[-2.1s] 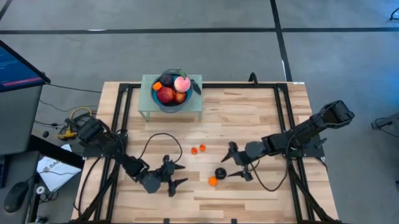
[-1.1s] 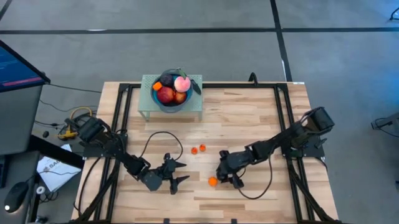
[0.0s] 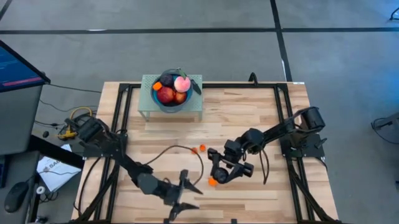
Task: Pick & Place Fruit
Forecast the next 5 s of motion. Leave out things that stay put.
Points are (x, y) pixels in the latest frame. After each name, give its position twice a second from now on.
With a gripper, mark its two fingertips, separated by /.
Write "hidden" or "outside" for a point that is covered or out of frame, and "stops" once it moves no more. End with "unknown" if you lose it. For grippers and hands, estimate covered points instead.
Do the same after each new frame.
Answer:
dark round fruit: (220, 175) (214, 164) (209, 151) (209, 151) (209, 151) (209, 151) (204, 147) (198, 144) (190, 141) (180, 117) (175, 99)
robot's left gripper: (204, 194)/(200, 208) (202, 177)/(205, 188) (208, 154)/(212, 164) (210, 147)/(214, 158) (211, 145)/(214, 154) (210, 145)/(214, 155) (203, 136)/(209, 146) (199, 137)/(204, 147) (191, 139)/(199, 151) (182, 113)/(189, 125) (171, 86)/(180, 94)
robot's right gripper: (225, 181)/(212, 175) (219, 171)/(206, 163) (211, 157)/(201, 148) (211, 156)/(201, 147) (211, 156)/(201, 147) (213, 159)/(199, 149) (205, 159)/(194, 147) (224, 152)/(224, 140) (245, 149)/(245, 134) (246, 163)/(245, 148) (236, 163)/(237, 148)

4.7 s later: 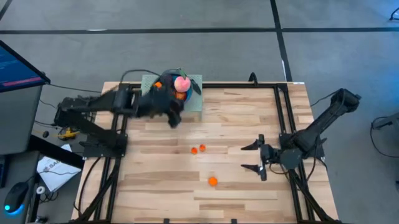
robot's left gripper: (176, 99)/(184, 108) (174, 89)/(182, 96) (176, 92)/(185, 100) (172, 87)/(183, 96) (181, 116)/(184, 129) (179, 157)/(181, 167) (189, 147)/(192, 156) (194, 149)/(196, 154) stops
robot's right gripper: (241, 165)/(241, 150) (234, 162)/(236, 147) stops

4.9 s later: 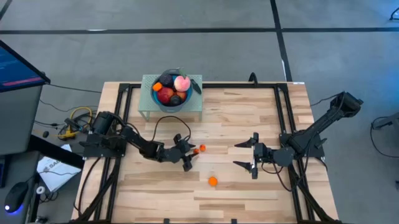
small red-orange fruit: (196, 151) (197, 152) (196, 151) (186, 141) (177, 132) hidden hidden hidden hidden hidden (166, 103)
robot's left gripper: (196, 147)/(198, 153) (198, 149)/(200, 156) (199, 149)/(201, 155) (200, 151)/(202, 156) (187, 139)/(189, 146) (161, 93)/(166, 97) (157, 91)/(163, 94) (159, 90)/(168, 95) (155, 87)/(165, 93) (175, 128)/(177, 137) (178, 157)/(181, 163)
robot's right gripper: (233, 162)/(235, 147) (233, 162)/(235, 147) (234, 162)/(235, 147) (234, 162)/(235, 147) (233, 162)/(235, 147) (232, 159)/(234, 144) (232, 159)/(234, 144) (232, 159)/(234, 144) (232, 159)/(234, 144) (223, 163)/(224, 149) (203, 150)/(206, 138)

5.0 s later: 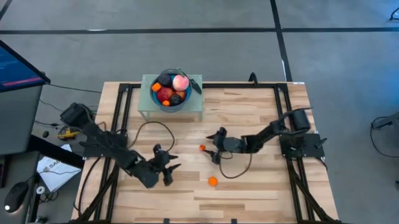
small red-orange fruit: (202, 147) (202, 148) (202, 148) (196, 154) (202, 175) (205, 183) hidden hidden hidden hidden hidden
robot's left gripper: (178, 157)/(181, 163) (182, 160)/(185, 166) (182, 159)/(185, 165) (182, 159)/(185, 165) (183, 161)/(185, 166) (183, 162)/(185, 168) (184, 161)/(187, 166) (184, 160)/(186, 166) (187, 168)/(188, 171) stops
robot's right gripper: (203, 150)/(206, 138) (198, 153)/(200, 144) (198, 153)/(199, 148) (190, 142)/(191, 136) (187, 112)/(188, 107) (209, 165)/(208, 160) (202, 202)/(201, 189) (200, 189)/(201, 176) (200, 189)/(199, 176) (199, 185)/(197, 175) (198, 178)/(198, 177)

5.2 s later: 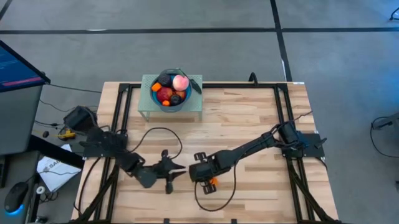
small red-orange fruit: hidden (201, 179) (201, 178) (201, 176) (200, 175) (198, 167) (198, 161) (199, 161) (198, 161) (198, 162) (190, 127)
robot's left gripper: (186, 168)/(187, 171) (188, 179)/(188, 183) (203, 171)/(203, 186) (204, 173)/(203, 183) (204, 175)/(204, 181) (200, 161)/(200, 166) (203, 160)/(203, 165) (203, 160)/(203, 165) (203, 160)/(202, 165) (197, 153)/(194, 164) (168, 131)/(172, 142)
robot's right gripper: (198, 177)/(198, 177) (206, 178)/(206, 178) (205, 177)/(205, 177) (204, 177)/(204, 177) (204, 177)/(204, 173) (209, 174)/(211, 163) (206, 167)/(209, 159) (200, 166)/(202, 160) (200, 164)/(201, 161) (201, 163)/(201, 162) (196, 131)/(196, 130)

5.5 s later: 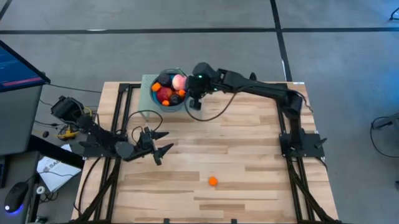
orange mandarin: (213, 181) (213, 181) (213, 181) (213, 181) (213, 181) (213, 181) (213, 180) (212, 178) (202, 161) (176, 99) (168, 79)
robot's left gripper: (169, 134)/(174, 144) (169, 133)/(174, 144) (169, 133)/(174, 144) (175, 140)/(177, 153) (204, 168)/(201, 182) (215, 176)/(211, 190) (216, 174)/(213, 185) (215, 176)/(214, 183) (208, 164)/(207, 173) (173, 88)/(179, 95) (167, 76)/(175, 81)
robot's right gripper: (185, 93)/(186, 92) (184, 96)/(184, 93) (186, 96)/(187, 88) (209, 142)/(209, 136) (223, 150)/(224, 147) (219, 155)/(220, 152) (217, 156)/(218, 153) stops

